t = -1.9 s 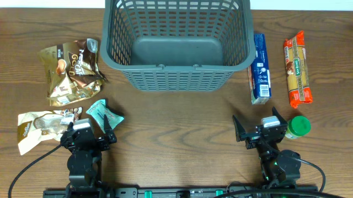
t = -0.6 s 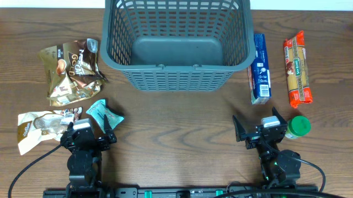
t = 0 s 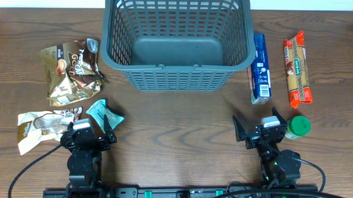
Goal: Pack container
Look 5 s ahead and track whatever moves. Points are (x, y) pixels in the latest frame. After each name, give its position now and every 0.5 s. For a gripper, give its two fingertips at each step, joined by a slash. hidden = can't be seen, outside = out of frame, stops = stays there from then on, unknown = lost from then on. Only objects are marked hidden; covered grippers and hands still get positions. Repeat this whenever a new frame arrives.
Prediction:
robot's left gripper: (74, 122)/(104, 116) (74, 122)/(104, 116) (74, 122)/(104, 116) (74, 122)/(104, 116) (74, 121)/(104, 115) (64, 112)/(97, 104) (69, 107)/(102, 100) stops
robot's right gripper: (239, 116)/(268, 110) (239, 116)/(268, 110) (239, 116)/(268, 110) (239, 116)/(268, 110) (238, 116)/(266, 113) (257, 106)/(288, 110) (271, 74)/(304, 79) (276, 58)/(305, 64) (261, 64)/(286, 66) (247, 69)/(270, 68) (255, 72)/(260, 72)

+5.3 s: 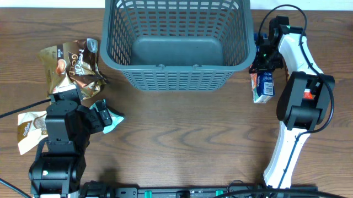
blue tissue pack: (263, 68) (282, 46) (277, 17) (214, 17) (178, 35) (182, 52) (181, 55) stops
robot's left gripper: (69, 109)/(102, 101) (63, 105)/(97, 96) stops
robot's right gripper: (257, 72)/(259, 72) (293, 35)/(295, 35) outside (182, 12)/(182, 9) (180, 48)/(181, 46) (178, 54)/(183, 39) outside (333, 27)/outside (301, 55)/(328, 60) (285, 71)/(308, 76) (296, 74)/(296, 74)

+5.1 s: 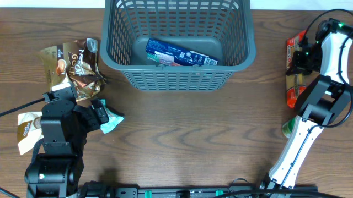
orange spaghetti packet: (296, 69) hidden hidden (170, 29) (177, 43) (180, 41) stops
robot's right gripper: (295, 74)/(295, 74) (316, 10)/(316, 10) outside (179, 38)/(179, 38) (177, 52)/(183, 25) (297, 1)/(337, 6) (327, 62)/outside (298, 97)/(321, 119) (288, 110)/(308, 131) (284, 119)/(301, 137) (293, 119)/(300, 128)

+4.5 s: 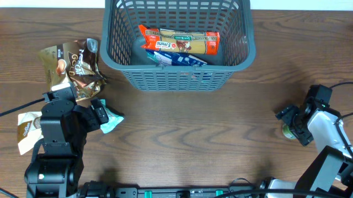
green-lidded jar: (297, 127) (294, 124) (303, 102) hidden (199, 8) (184, 41) (181, 51) stops
robot's left gripper: (63, 107)/(97, 98) (63, 108)/(97, 100) (63, 108)/(97, 100) (63, 108)/(97, 99) (63, 108)/(97, 99) (63, 108)/(97, 99) (63, 108)/(97, 100) (63, 109)/(97, 101) (63, 109)/(97, 101) (49, 126)/(84, 110) (54, 110)/(80, 86)
robot's right gripper: (284, 119)/(301, 137) (293, 119)/(300, 128) (303, 99)/(311, 108) (302, 26)/(317, 30) outside (172, 47)/(179, 38) (173, 53)/(183, 41) (173, 55)/(186, 40) (180, 28)/(202, 5) (316, 5)/(352, 19) (297, 41)/(323, 56)

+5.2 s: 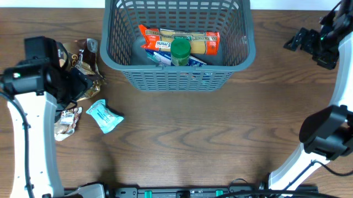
small teal packet: (105, 115) (105, 115) (105, 115) (105, 115) (106, 115) (88, 75) (103, 14) hidden (151, 61) stops
robot's left gripper: (62, 109)/(86, 87) (83, 118)/(104, 100) (93, 118)/(114, 103) (98, 122)/(116, 109) (109, 116)/(110, 115) (86, 78)/(88, 77) (111, 5)/(114, 6) (168, 26)/(169, 28) (157, 23)/(176, 45) outside (11, 54)/(46, 41)
robot's right gripper: (289, 48)/(314, 62) (286, 49)/(311, 60) (278, 48)/(304, 58) (275, 50)/(301, 59) stops

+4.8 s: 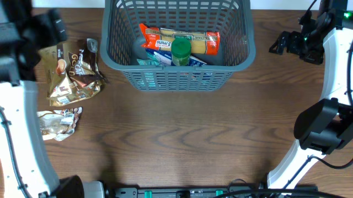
gold and brown coffee bag: (72, 72) (72, 72) (71, 72) (70, 71) (73, 73) (83, 46) (92, 19) (166, 26) (173, 35) (168, 42) (167, 43)
robot's left gripper: (11, 35)/(51, 26) (37, 67)/(65, 55) (56, 78)/(80, 71) (69, 70)/(70, 70) (70, 72)/(72, 71) (55, 56)/(56, 56) (66, 2)/(69, 3) (156, 13)/(157, 15) (172, 40)/(172, 43) outside/(176, 33) outside/(81, 10)
robot's right gripper: (275, 51)/(301, 59) (275, 50)/(302, 58) (275, 50)/(302, 58) (274, 52)/(300, 59) (273, 54)/(300, 61) (273, 54)/(300, 62) (273, 56)/(299, 64) (272, 57)/(299, 65) (272, 60)/(298, 67) stops

